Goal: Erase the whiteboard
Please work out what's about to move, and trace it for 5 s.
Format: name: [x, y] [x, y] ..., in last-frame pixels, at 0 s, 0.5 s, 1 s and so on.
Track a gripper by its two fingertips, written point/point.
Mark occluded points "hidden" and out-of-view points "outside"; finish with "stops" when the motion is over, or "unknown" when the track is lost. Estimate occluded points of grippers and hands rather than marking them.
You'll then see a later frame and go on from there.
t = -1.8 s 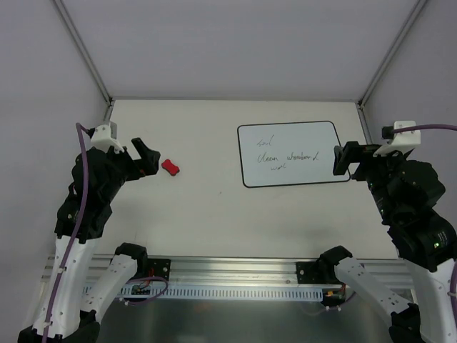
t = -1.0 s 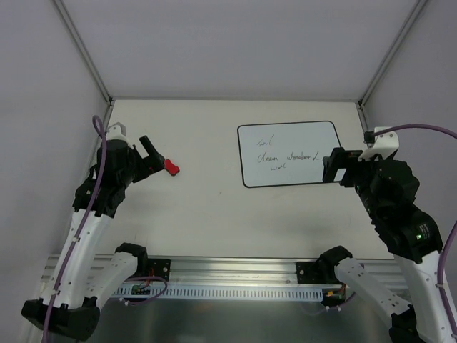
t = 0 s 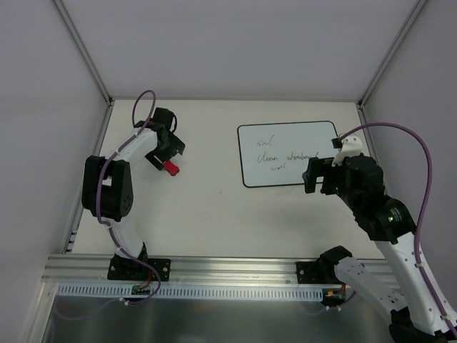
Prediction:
red bone-shaped eraser: [171, 167] [171, 167] [171, 167] [171, 167] [171, 167] [179, 167] [190, 167] [191, 168] [191, 166] stops
robot's left gripper: [166, 167]/[180, 154] [166, 172]/[177, 160] [166, 168]/[175, 158] [167, 168]/[174, 160] [168, 168]/[172, 164] [176, 167]/[181, 164] [187, 166]/[193, 164] [190, 167]/[195, 165] [189, 164]/[195, 163] stops
robot's right gripper: [304, 174]/[333, 170] [302, 176]/[330, 172] [302, 178]/[330, 174] [302, 178]/[330, 174] [303, 178]/[331, 175] [325, 152]/[349, 161] [332, 156]/[352, 167] [327, 159]/[346, 170] [329, 158]/[349, 167] [327, 152]/[347, 160] [326, 157]/[341, 162]

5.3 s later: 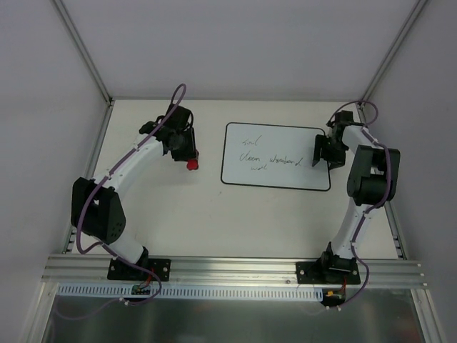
red bone-shaped eraser: [193, 161] [205, 156] [215, 149] [221, 148] [233, 157] [240, 163] [228, 158] [229, 159] [244, 170] [230, 167] [219, 158]
black-rimmed whiteboard: [276, 156] [260, 161] [256, 164] stops
robot's left gripper: [190, 159]/[196, 158] [202, 155]/[208, 155] [215, 146]/[220, 148] [217, 146]/[221, 148] [233, 156]/[238, 158] [247, 166]/[251, 168] [223, 155]/[228, 156] [224, 156]/[228, 157] [250, 174]/[255, 176] [222, 164]/[227, 164] [216, 152]/[222, 153]
robot's right gripper: [314, 165]/[329, 168] [293, 183]/[308, 185] [291, 176]/[314, 179] [291, 180]/[314, 184] [294, 182]/[318, 186] [296, 183]/[319, 187] [300, 187]/[309, 190] stops

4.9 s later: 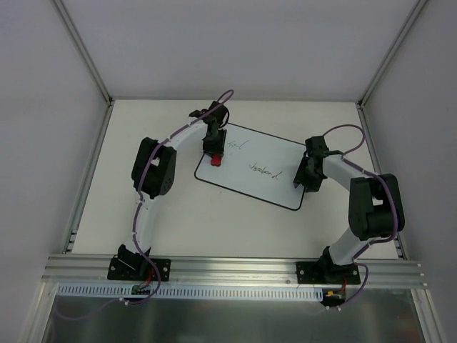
red bone-shaped eraser: [216, 159] [230, 154] [237, 156] [238, 157] [238, 156] [239, 155] [240, 153] [229, 148] [214, 141] [219, 138] [220, 139]
black-rimmed whiteboard: [257, 164] [257, 164] [257, 164] [257, 164] [257, 164] [257, 164] [256, 163] [250, 163] [243, 163] stops
robot's left gripper: [214, 157]/[219, 157] [226, 150]/[231, 151] [237, 155]/[242, 157] [229, 159]/[240, 162] [229, 159]/[239, 161] [229, 158]/[237, 160] [232, 155]/[239, 158] [222, 152]/[229, 154] [205, 143]/[212, 144] [211, 140]/[218, 142] [211, 134]/[222, 137]
robot's right gripper: [297, 186]/[306, 190] [296, 186]/[306, 190] [296, 186]/[306, 190] [295, 186]/[306, 189] [295, 186]/[306, 189] [295, 186]/[306, 189] [295, 186]/[304, 189] [284, 191]/[292, 193] [279, 194]/[288, 196] stops

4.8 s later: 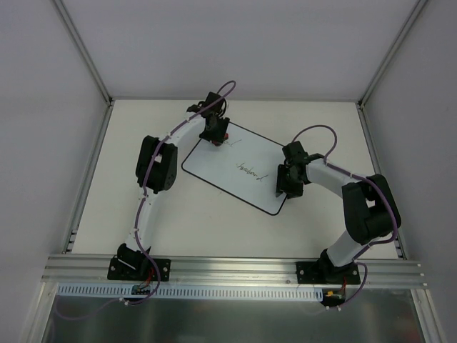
red bone-shaped eraser: [221, 139] [220, 139] [219, 139] [223, 141] [233, 144] [218, 136] [233, 141] [239, 144] [228, 138] [235, 142] [242, 155]
robot's left gripper: [210, 140]/[220, 142] [216, 131]/[224, 134] [215, 136]/[223, 139] [220, 138]/[224, 140] [237, 146]/[241, 148] [211, 134]/[215, 134] [231, 139]/[235, 141] [236, 142]/[242, 146] [221, 136]/[227, 137] [230, 140]/[236, 142] [243, 155]/[248, 158]

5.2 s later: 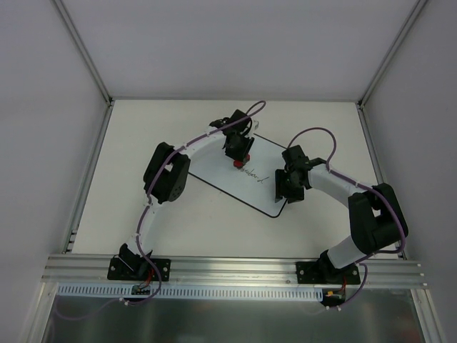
red bone-shaped eraser: [241, 161] [216, 154] [251, 177] [240, 168] [238, 165] [261, 180] [244, 166] [256, 175] [265, 182] [253, 177] [225, 162]
robot's left gripper: [237, 160]/[243, 162] [215, 156]/[220, 157] [248, 176]/[254, 178] [237, 168]/[242, 169] [236, 165]/[241, 167] [266, 185]/[272, 187] [240, 168]/[246, 168] [251, 173]/[257, 175] [263, 181]/[269, 185] [255, 180]/[261, 183] [221, 163]/[227, 164]
robot's right gripper: [276, 200]/[288, 201] [277, 203]/[289, 205] [279, 204]/[290, 205] [294, 190]/[305, 194] [292, 179]/[302, 184] [291, 178]/[300, 184] stops

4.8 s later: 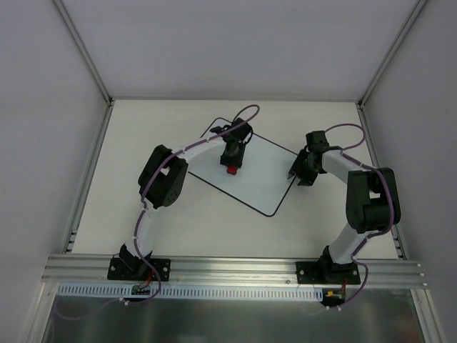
red bone-shaped eraser: [233, 166] [214, 155] [206, 148] [220, 152] [231, 159] [230, 159] [231, 159] [221, 149] [219, 141] [226, 139] [234, 137]
robot's left gripper: [229, 167]/[235, 168] [211, 159]/[217, 160] [201, 146]/[207, 147] [224, 155]/[230, 157] [222, 157]/[236, 161] [221, 161]/[232, 164] [225, 159]/[236, 163] [225, 156]/[231, 158] [216, 139]/[223, 140] [229, 139]/[236, 140] [225, 135]/[238, 138]
robot's right gripper: [289, 177]/[298, 183] [289, 178]/[298, 183] [288, 179]/[297, 184] [286, 181]/[296, 186] [286, 182]/[296, 186] [286, 184]/[296, 188] [285, 186]/[296, 190] [285, 187]/[296, 191] [287, 193]/[297, 197] [286, 196]/[297, 200] [286, 189]/[297, 193]

